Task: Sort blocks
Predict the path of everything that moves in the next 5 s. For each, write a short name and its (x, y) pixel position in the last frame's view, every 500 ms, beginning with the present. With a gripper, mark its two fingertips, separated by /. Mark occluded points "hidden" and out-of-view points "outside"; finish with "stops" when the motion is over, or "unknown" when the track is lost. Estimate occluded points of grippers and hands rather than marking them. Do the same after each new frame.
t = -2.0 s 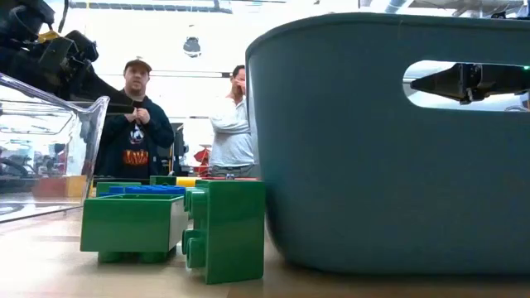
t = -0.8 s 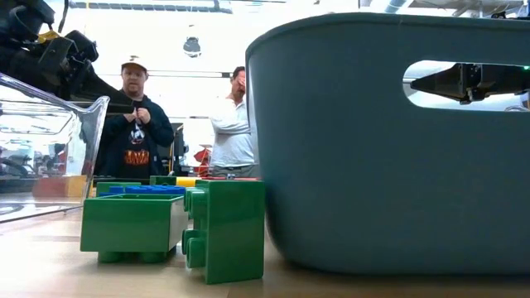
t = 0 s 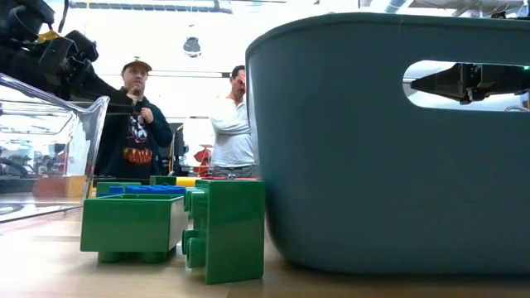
robot's left gripper: (132, 112)/(131, 106) (136, 106)/(133, 107) (137, 100)/(135, 92) (136, 104)/(136, 96) (135, 107)/(136, 98) (138, 97)/(138, 89) (139, 72)/(138, 65) (168, 76)/(168, 72) (169, 111)/(169, 105) (165, 161)/(168, 157) (163, 189)/(165, 194)
robot's right gripper: (412, 90)/(412, 90) (412, 90)/(412, 90) (412, 90)/(412, 90) (412, 90)/(412, 90) (412, 89)/(412, 89) (412, 86)/(412, 86) (412, 85)/(412, 85) (411, 88)/(411, 88) (413, 79)/(412, 83) (414, 76)/(412, 84) (417, 70)/(414, 78)

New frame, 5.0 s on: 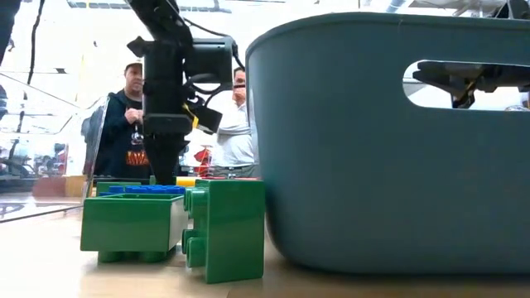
green block: (163, 182) (164, 180) (166, 152) (150, 65) (5, 23) hidden hidden hidden hidden hidden hidden
robot's left gripper: (163, 189)/(165, 194) (165, 197)/(166, 199) (174, 160)/(175, 159) (152, 74)/(151, 69) outside outside outside outside (68, 74)/(44, 51) (152, 117)/(145, 110) (179, 159)/(176, 156)

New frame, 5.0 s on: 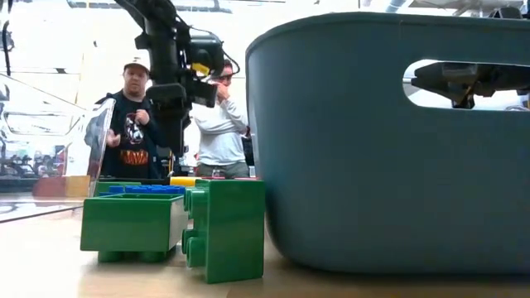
yellow block: (185, 182) (185, 182) (185, 182) (185, 182) (185, 182) (210, 145) hidden hidden hidden hidden hidden
robot's left gripper: (179, 159)/(176, 156) (190, 174)/(188, 175) (184, 182)/(184, 184) (182, 185)/(185, 187) (180, 195)/(182, 197) (203, 158)/(202, 158) (264, 97)/(265, 102) (294, 78)/(296, 87) (298, 78)/(300, 87) (298, 77)/(300, 87) (297, 80)/(299, 95)
robot's right gripper: (414, 77)/(412, 85) (416, 65)/(413, 73) (426, 38)/(420, 47) (414, 36)/(409, 44) (409, 36)/(404, 44) (396, 58)/(393, 64) (346, 66)/(352, 83) (307, 60)/(321, 82) (286, 68)/(303, 88) (288, 74)/(296, 84) (290, 79)/(295, 85)

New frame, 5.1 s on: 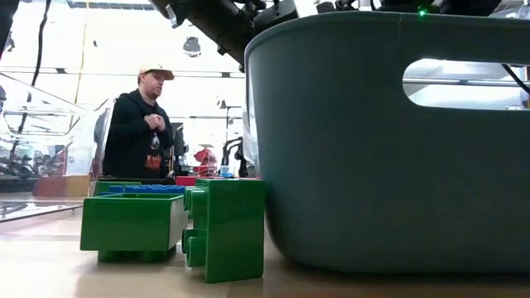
robot's left gripper: (296, 79)/(299, 97) (286, 82)/(291, 102) (283, 93)/(287, 112) (282, 98)/(286, 116) (278, 104)/(281, 122) (278, 104)/(281, 122) (280, 107)/(281, 125) (253, 78)/(253, 90) (228, 61)/(224, 67) (211, 49)/(207, 51) (211, 48)/(207, 50)
robot's right gripper: (290, 80)/(295, 86) (344, 101)/(350, 104) (398, 127)/(406, 127) (419, 162)/(425, 160) (421, 169)/(427, 168) (417, 170)/(429, 171) (389, 107)/(395, 111) (414, 122)/(408, 128) (469, 165)/(437, 164) (471, 181)/(431, 178) (438, 155)/(415, 154)

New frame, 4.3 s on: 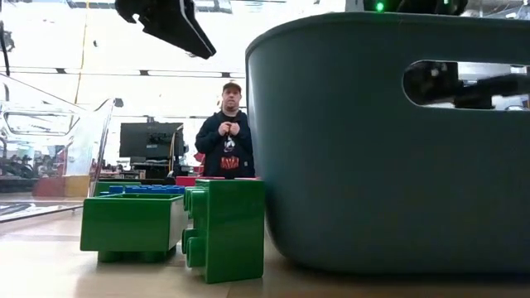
robot's left gripper: (216, 52)/(211, 55) (211, 48)/(207, 50) (207, 52)/(201, 56) (203, 53)/(194, 57) (203, 53)/(194, 57) (198, 58)/(189, 61) (197, 59)/(188, 62) (196, 60)/(187, 63) (195, 61)/(185, 65) (212, 62)/(207, 63) (222, 45)/(229, 58)
robot's right gripper: (463, 171)/(424, 169) (464, 174)/(430, 173) (429, 159)/(429, 163) (451, 190)/(449, 186) (453, 188)/(445, 180) (445, 186)/(417, 180) (453, 200)/(416, 193) (432, 204)/(411, 198) (410, 177)/(403, 175) (367, 132)/(362, 131) (271, 38)/(273, 43)

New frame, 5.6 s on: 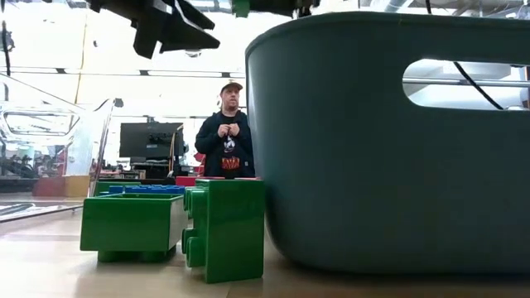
green block: (241, 5) (223, 11) (221, 7) (220, 7) (220, 7) (198, 5) hidden hidden hidden hidden hidden
robot's left gripper: (214, 23)/(219, 40) (220, 0)/(220, 27) outside/(227, 4) outside outside (219, 3)/(217, 11) outside outside outside outside (31, 46)/outside
robot's right gripper: outside/(240, 5) (222, 0)/(225, 10) outside/(223, 4) outside outside outside/(289, 31) (292, 19)/(300, 45) (293, 27)/(302, 50) (294, 25)/(303, 49) (297, 3)/(302, 33) (310, 18)/(315, 44)

